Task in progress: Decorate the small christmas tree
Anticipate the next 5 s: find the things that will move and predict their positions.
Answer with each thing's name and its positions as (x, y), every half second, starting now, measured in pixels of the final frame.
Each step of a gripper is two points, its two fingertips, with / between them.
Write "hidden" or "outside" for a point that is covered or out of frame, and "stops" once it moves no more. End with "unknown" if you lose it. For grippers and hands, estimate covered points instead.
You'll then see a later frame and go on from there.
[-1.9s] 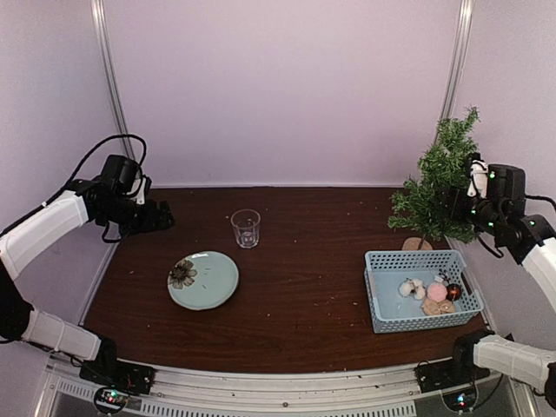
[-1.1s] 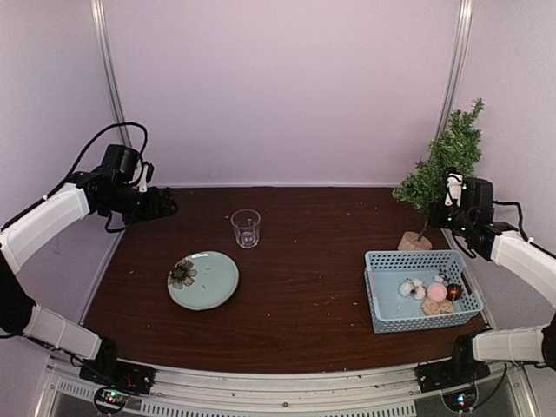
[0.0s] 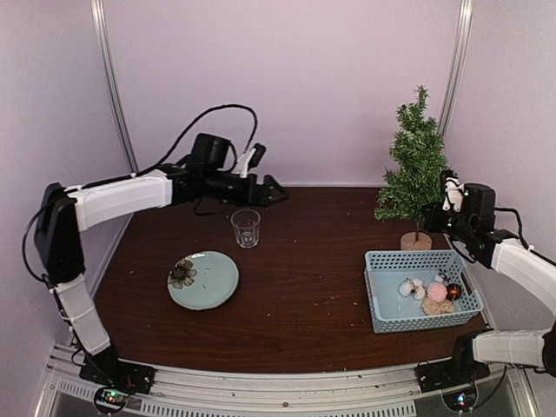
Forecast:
small green Christmas tree: (414, 174) (424, 178) (431, 183) (428, 184) (421, 182) (402, 177) (349, 178) (313, 180) (293, 181) stops
robot's left gripper: (266, 199)/(288, 198) (346, 207)/(361, 208) (386, 210)/(397, 213) (385, 224)/(396, 227) (388, 228)/(388, 228) (370, 208)/(370, 208) (311, 220)/(311, 220) (276, 217)/(276, 217) (260, 224)/(260, 224) (243, 216)/(263, 228) (222, 231)/(246, 244)
robot's right gripper: (422, 209)/(422, 209) (423, 214)/(423, 215) (425, 223)/(426, 223) (427, 225)/(427, 225) (423, 223)/(423, 223) (404, 214)/(405, 214) (367, 213)/(367, 213) (324, 213)/(324, 213) (313, 218)/(313, 217) (316, 217)/(335, 211) (387, 230)/(409, 228)

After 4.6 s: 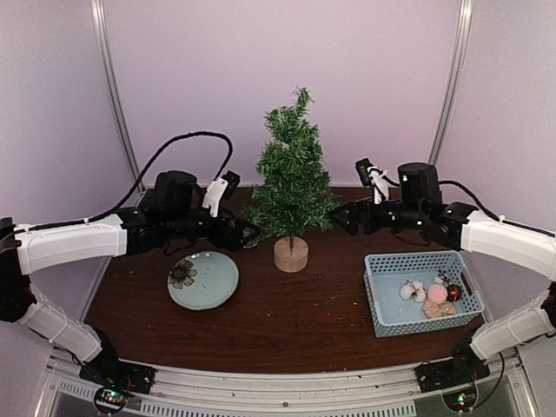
light blue plastic basket: (423, 294) (423, 294) (422, 292) (413, 276) stops
wire string lights with white battery box: (440, 281) (440, 281) (439, 280) (438, 277) (438, 277) (436, 273) (424, 229) (441, 183) (436, 140) (405, 98) (406, 105)
white cotton ornament: (413, 291) (413, 291) (412, 289) (407, 278) stops
pink pompom ornament: (437, 294) (437, 294) (436, 293) (430, 286) stops
shiny dark red bauble: (453, 293) (453, 293) (453, 292) (447, 289) (447, 289) (447, 289) (447, 289) (446, 288) (439, 278) (437, 273) (443, 273)
tan burlap bow: (439, 309) (439, 309) (437, 308) (427, 299) stops
red berry sprig: (444, 280) (444, 280) (444, 280) (443, 279) (443, 279) (443, 279) (444, 279) (445, 279) (438, 276) (333, 240) (377, 279)
robot's left gripper: (236, 217)/(259, 231) (218, 232)/(243, 244) (206, 233)/(233, 241) (200, 230)/(228, 236) (207, 232)/(234, 237) (207, 225)/(233, 229) (201, 205)/(224, 211) (208, 184)/(229, 198) (240, 181)/(258, 205) (259, 179)/(277, 204) (274, 188)/(290, 214)
robot's right gripper: (330, 214)/(352, 208) (394, 246)/(415, 245) (386, 271)/(406, 270) (383, 236)/(404, 236) (432, 263)/(458, 268) (437, 266)/(437, 266) (442, 188)/(442, 188) (451, 109)/(451, 109) (456, 46)/(456, 46) (464, 6)/(464, 6) (459, 4)/(459, 4)

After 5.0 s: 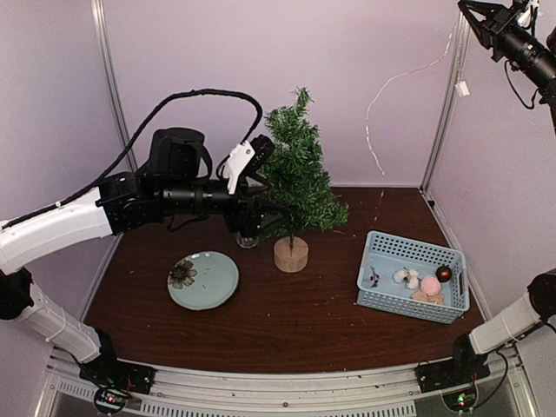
wire string lights with white battery box: (407, 102) (403, 122) (417, 108) (426, 96) (419, 90) (427, 94) (427, 96) (398, 100) (345, 90) (333, 104) (336, 128)
red berry sprig: (374, 277) (400, 292) stops
robot's left gripper: (273, 188)/(289, 214) (277, 193)/(292, 219) (292, 216)/(300, 252) (308, 236)/(312, 276) (321, 233)/(326, 264) (348, 223)/(352, 245) (351, 239)/(351, 239) (332, 225)/(332, 225) (266, 145)/(266, 145) (259, 120)/(259, 120) (253, 146)/(253, 146)
robot's right gripper: (459, 4)/(459, 4) (466, 57)/(466, 57) (469, 29)/(469, 29) outside outside outside outside (470, 21)/(470, 21) (414, 28)/(415, 29) (393, 43)/(393, 43) (396, 87)/(396, 88)

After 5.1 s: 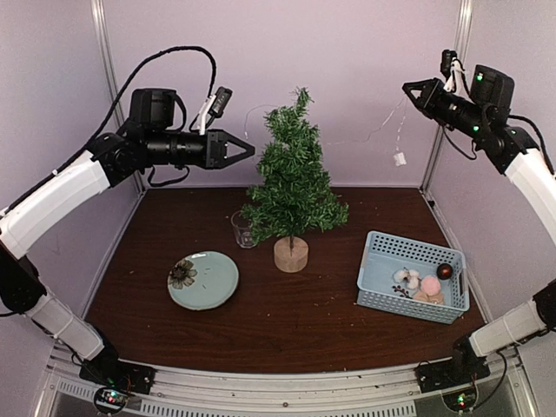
wire string lights with white battery box: (337, 134) (345, 134) (342, 142) (334, 149) (326, 156) (318, 162) (315, 182) (310, 181) (304, 189) (294, 184) (291, 188)
robot's left gripper: (254, 152)/(254, 152) (280, 155)/(280, 155) (295, 184)/(295, 184) (288, 232)/(288, 232) (281, 215)/(281, 215) (274, 155)/(274, 155) (279, 141)/(279, 141) (286, 156)/(286, 156) (261, 169)/(275, 173) (242, 219)/(257, 239) (312, 262)/(322, 278)
robot's right gripper: (404, 88)/(404, 88) (413, 94)/(413, 94) (411, 103)/(411, 103) (413, 122)/(414, 122) (405, 175)/(405, 175) (389, 185)/(389, 185) (373, 211)/(373, 211) (352, 207)/(352, 207) (340, 201)/(340, 201) (333, 201)/(333, 201) (325, 202)/(325, 203)

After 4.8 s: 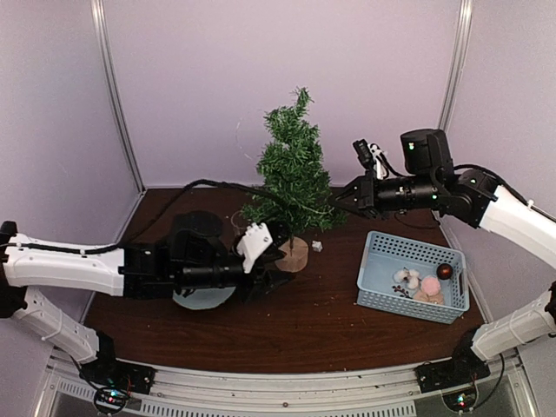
wire string lights with white battery box: (290, 183) (291, 193) (292, 191) (288, 188) (279, 185) (271, 185) (269, 183) (269, 177) (272, 175) (276, 176) (278, 177)
robot's left gripper: (285, 255)/(294, 275) (313, 244)/(324, 256) (326, 255)/(326, 255) (316, 250)/(316, 250) (254, 241)/(254, 241) (216, 244)/(216, 244) (217, 256)/(217, 256) (213, 216)/(213, 216) (218, 204)/(218, 204) (255, 217)/(255, 218) (263, 224)/(263, 224)
robot's right gripper: (329, 202)/(329, 202) (322, 205)/(322, 205) (317, 210)/(317, 210) (317, 206)/(321, 209) (314, 198)/(333, 207) (321, 183)/(339, 190) (310, 178)/(326, 182) (310, 177)/(326, 182) (314, 169)/(335, 179) (317, 161)/(331, 175) (303, 178)/(312, 187)

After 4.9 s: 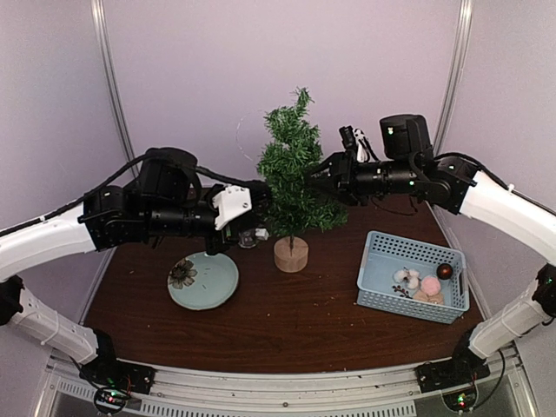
wire string lights with white battery box: (278, 177) (278, 177) (280, 176) (282, 175) (287, 169) (281, 174) (275, 175) (275, 175) (275, 176) (276, 178) (276, 181)
robot's left gripper: (263, 224)/(263, 224) (262, 224)/(262, 224) (266, 221)/(266, 221) (268, 219)/(268, 219) (272, 199)/(272, 200) (273, 236)/(273, 236) (239, 211)/(240, 211) (240, 206)/(240, 206) (236, 206)/(236, 206) (243, 212)/(243, 212) (244, 210)/(247, 219)
robot's right gripper: (306, 177)/(316, 187) (299, 179)/(303, 182) (334, 173)/(334, 173) (342, 202)/(342, 202) (350, 180)/(350, 181) (344, 194)/(344, 194) (330, 188)/(330, 188) (326, 193)/(326, 193) stops

